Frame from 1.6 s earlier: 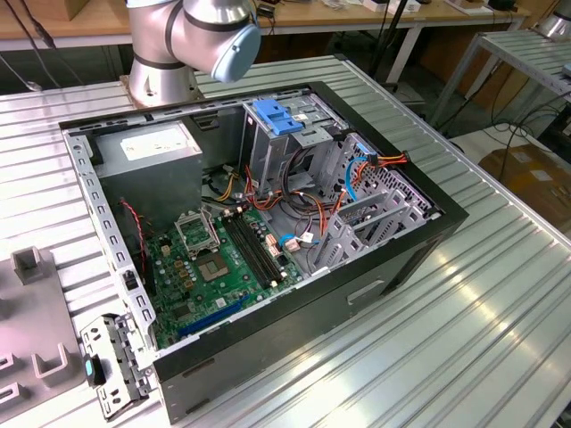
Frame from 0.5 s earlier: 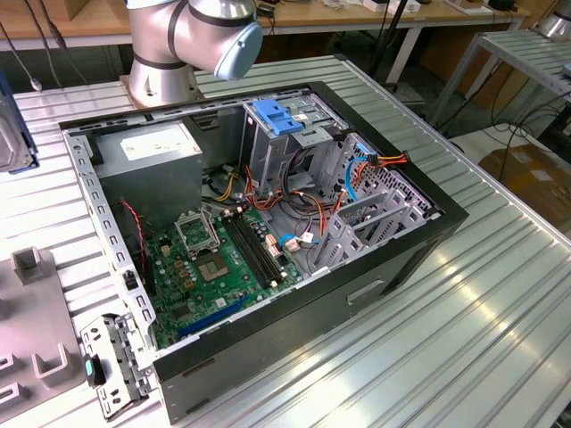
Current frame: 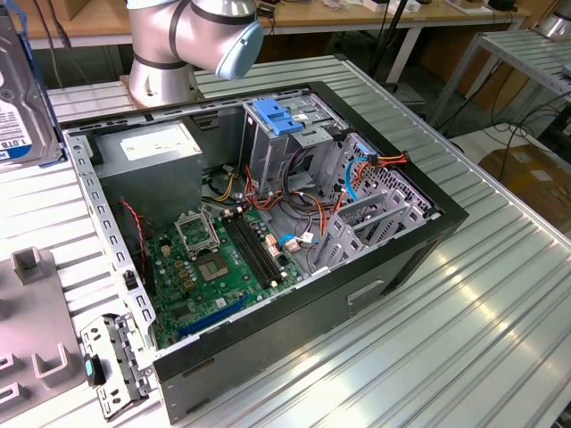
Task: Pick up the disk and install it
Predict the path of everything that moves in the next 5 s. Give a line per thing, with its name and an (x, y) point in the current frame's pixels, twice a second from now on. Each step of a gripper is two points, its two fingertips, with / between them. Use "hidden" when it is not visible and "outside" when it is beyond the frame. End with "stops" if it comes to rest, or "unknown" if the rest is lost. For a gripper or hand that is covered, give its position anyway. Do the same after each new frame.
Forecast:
hard disk in blue caddy: (0, 95) (18, 92) (38, 89) (58, 86) (86, 83) (115, 79) (140, 77) (154, 78) (168, 78) (182, 79) (197, 78)
gripper: outside outside outside outside/(3, 74) (31, 54)/(38, 70) (58, 51)/(66, 67) (106, 46)/(115, 61) (126, 47)/(135, 62) (135, 54)/(143, 69) (146, 54)/(155, 68) (166, 52)/(175, 66)

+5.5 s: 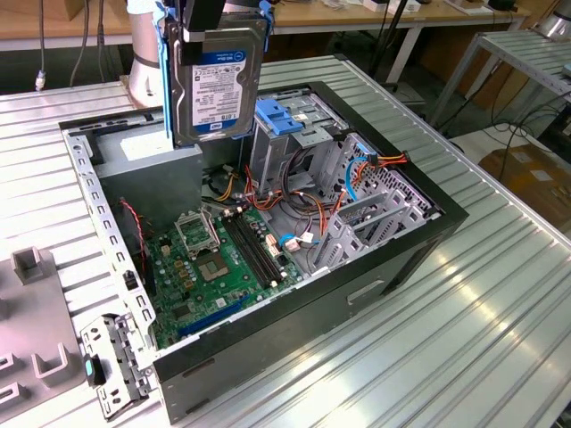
hard disk in blue caddy: (215, 76) (215, 76) (215, 76) (217, 78) (221, 83) (229, 94) (238, 104) (244, 113) (250, 119) (252, 122) (254, 124)
gripper: (184, 50)/(193, 64) (184, 50)/(193, 63) (184, 50)/(194, 63) (185, 50)/(194, 64) (189, 56)/(199, 70) (197, 66)/(208, 81) (206, 77)/(218, 93) (214, 87)/(226, 103) (218, 92)/(230, 109) stops

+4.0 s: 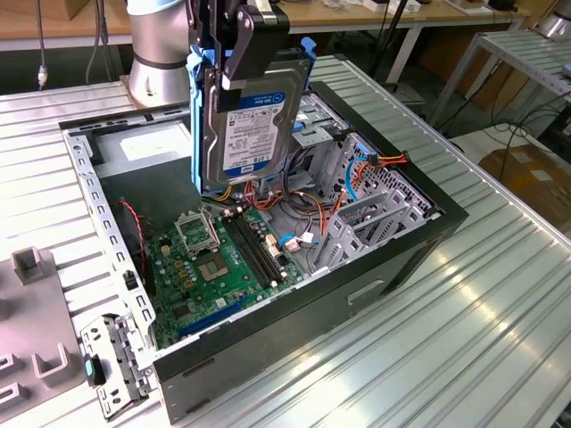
hard disk in blue caddy: (250, 119) (252, 122) (254, 124) (256, 126) (259, 128) (271, 130) (283, 133) (295, 135) (303, 139) (310, 142) (317, 146)
gripper: (218, 92)/(230, 109) (218, 92)/(230, 109) (218, 92)/(230, 109) (219, 92)/(231, 110) (226, 101)/(238, 119) (237, 111)/(251, 130) (257, 109)/(271, 127) (267, 107)/(281, 125) (274, 108)/(289, 126) (284, 119)/(299, 137) (298, 125)/(314, 144)

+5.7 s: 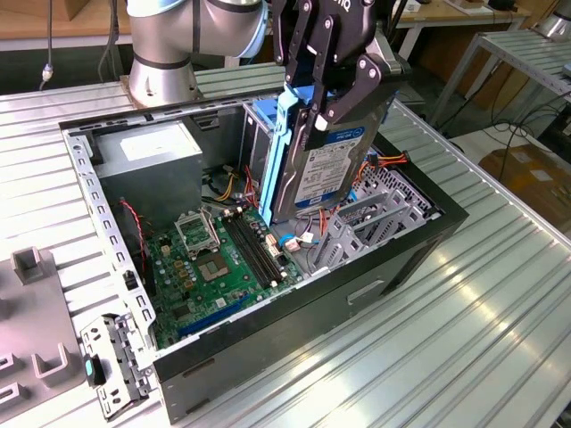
hard disk in blue caddy: (327, 152) (328, 152) (332, 153) (348, 149) (366, 145) (373, 147) (380, 149) (387, 148) (393, 147) (399, 146) (396, 152)
gripper: (299, 125)/(315, 144) (299, 125)/(315, 144) (305, 127)/(321, 146) (325, 123)/(342, 142) (346, 119)/(363, 137) (356, 126)/(373, 143) (368, 124)/(385, 140) (378, 123)/(396, 139) (388, 122)/(406, 138) (389, 124)/(407, 140) (386, 131)/(403, 147)

